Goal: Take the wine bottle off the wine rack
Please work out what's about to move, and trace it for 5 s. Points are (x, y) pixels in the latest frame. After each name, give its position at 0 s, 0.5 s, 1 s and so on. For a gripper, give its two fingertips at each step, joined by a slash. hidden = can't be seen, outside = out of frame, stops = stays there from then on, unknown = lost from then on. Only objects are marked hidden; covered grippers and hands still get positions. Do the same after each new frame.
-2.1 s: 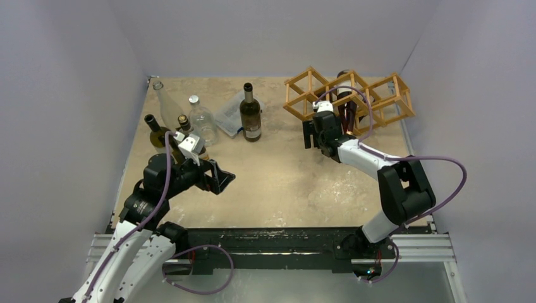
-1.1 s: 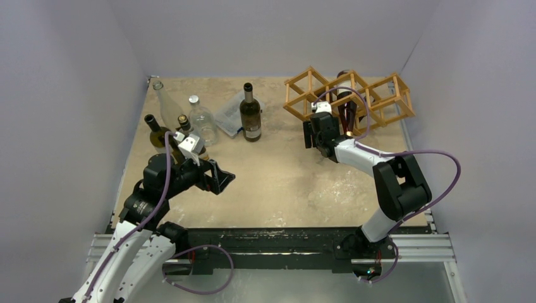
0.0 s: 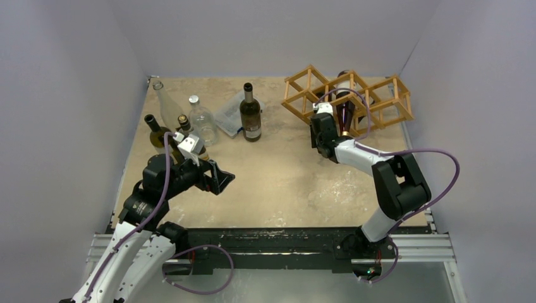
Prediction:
green wine bottle with brown label: (319, 111) (319, 114) (320, 118) (320, 122) (322, 128) (325, 133) (327, 135) (327, 138) (326, 139) (320, 143) (311, 146)
robot's left gripper: (216, 166)/(234, 176) (215, 166)/(234, 176) (215, 166)/(234, 176) (215, 166)/(234, 176) (215, 166)/(234, 176) (216, 166)/(234, 176) (217, 167)/(235, 177) (217, 167)/(235, 178) (220, 167)/(237, 178) (224, 166)/(240, 180) (231, 168)/(243, 185)
robot's right gripper: (317, 139)/(324, 138) (319, 141)/(326, 140) (320, 144)/(327, 143) (321, 148)/(328, 147) (323, 153)/(330, 152) (325, 158)/(332, 157) (327, 161)/(334, 160) (328, 163)/(334, 163) (330, 167)/(336, 166) (326, 170)/(333, 169) (321, 172)/(326, 171)

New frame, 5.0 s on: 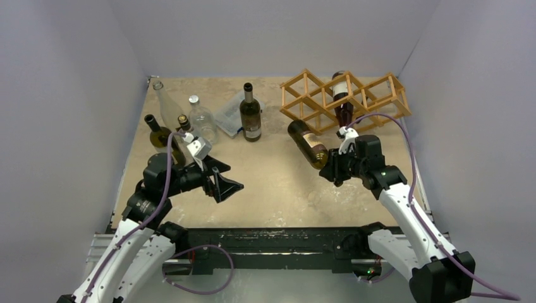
green wine bottle with brown label: (311, 146) (297, 148) (286, 163) (284, 172) (284, 173) (284, 174) (284, 174) (284, 174) (283, 176) (280, 178) (279, 182)
robot's left gripper: (231, 169)/(243, 185) (247, 178)/(256, 200) (259, 176)/(266, 202) (280, 168)/(285, 195) (295, 165)/(298, 191) (296, 164)/(299, 189) (296, 162)/(298, 185) (295, 164)/(297, 184) (294, 167)/(297, 186) (291, 168)/(295, 187) (287, 171)/(292, 191)
robot's right gripper: (320, 172)/(326, 171) (311, 171)/(316, 168) (311, 182)/(313, 177) (312, 185)/(313, 180) (311, 186)/(313, 181) (312, 187)/(313, 181) (311, 187)/(313, 182) (311, 186)/(312, 181) (310, 187)/(312, 180) (307, 186)/(309, 173) (312, 173)/(313, 155)

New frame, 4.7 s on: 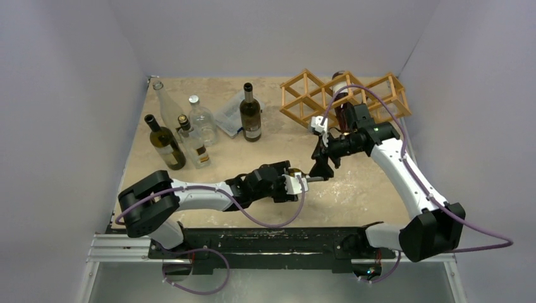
green wine bottle with brown label: (277, 180) (280, 184) (283, 187) (283, 187) (283, 187) (284, 187) (289, 183) stops
robot's left gripper: (288, 169)/(293, 189) (287, 174)/(293, 194) (287, 178)/(295, 197) (288, 178)/(296, 197) (288, 178)/(296, 197) (289, 178)/(297, 197) (289, 173)/(301, 192) (286, 166)/(299, 187) (296, 158)/(306, 183) (307, 158)/(316, 178) (309, 157)/(316, 170)
robot's right gripper: (309, 175)/(311, 159) (315, 170)/(314, 142) (317, 185)/(311, 155) (315, 185)/(308, 158) (312, 180)/(308, 163) (310, 174)/(309, 167) (311, 167)/(310, 159) stops

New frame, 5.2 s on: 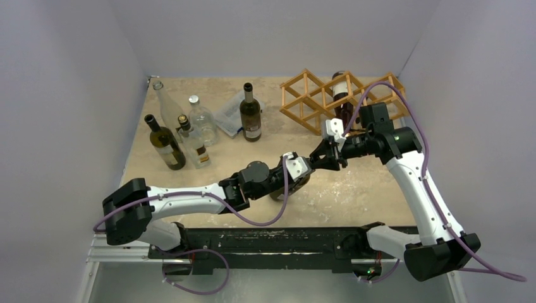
green wine bottle with brown label: (291, 181) (288, 181) (284, 183) (274, 179) (257, 163) (247, 152) (239, 143) (235, 138) stops
robot's left gripper: (312, 163)/(315, 168) (308, 163)/(311, 168) (298, 163)/(301, 169) (285, 157)/(289, 162) (262, 136)/(267, 139) (240, 121)/(246, 123) (233, 115)/(239, 116) (228, 109)/(234, 110) (225, 106)/(238, 109) (209, 104)/(235, 111) (209, 129)/(233, 136)
robot's right gripper: (310, 166)/(310, 158) (312, 175)/(310, 151) (319, 175)/(318, 149) (318, 178)/(320, 153) (320, 176)/(323, 150) stops

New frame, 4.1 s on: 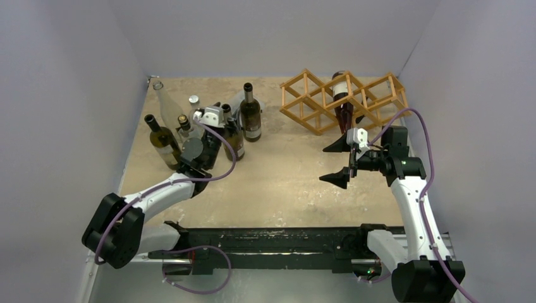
robot's left gripper: (221, 103)/(238, 108) (208, 107)/(234, 114) (213, 138)/(235, 145) (224, 159)/(241, 166) (228, 165)/(244, 170) stops
robot's right gripper: (320, 177)/(323, 151) (320, 177)/(323, 151) (322, 174)/(327, 149) (328, 153)/(342, 134) (339, 128)/(361, 123) (337, 122)/(357, 121) (333, 124)/(351, 125) (335, 124)/(351, 126) (336, 125)/(349, 127) stops

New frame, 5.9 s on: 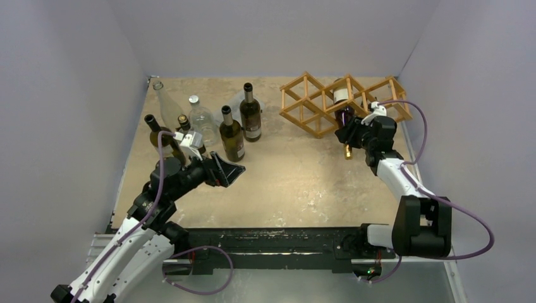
red wine bottle with gold foil: (343, 113) (344, 116) (344, 118) (343, 121) (343, 122) (343, 123) (340, 125) (339, 128) (339, 131) (340, 134) (341, 136)
wooden lattice wine rack: (346, 105) (346, 106) (345, 107) (343, 109) (341, 109) (341, 109) (338, 110) stops
robot's right gripper: (337, 131)/(346, 133) (336, 135)/(345, 137) (336, 137)/(345, 139) (336, 140)/(343, 142) (335, 141)/(342, 142) (335, 142)/(343, 143) (334, 145)/(341, 145) (333, 148)/(340, 149) (334, 150)/(341, 152) (335, 152)/(343, 155) (338, 153)/(345, 156)

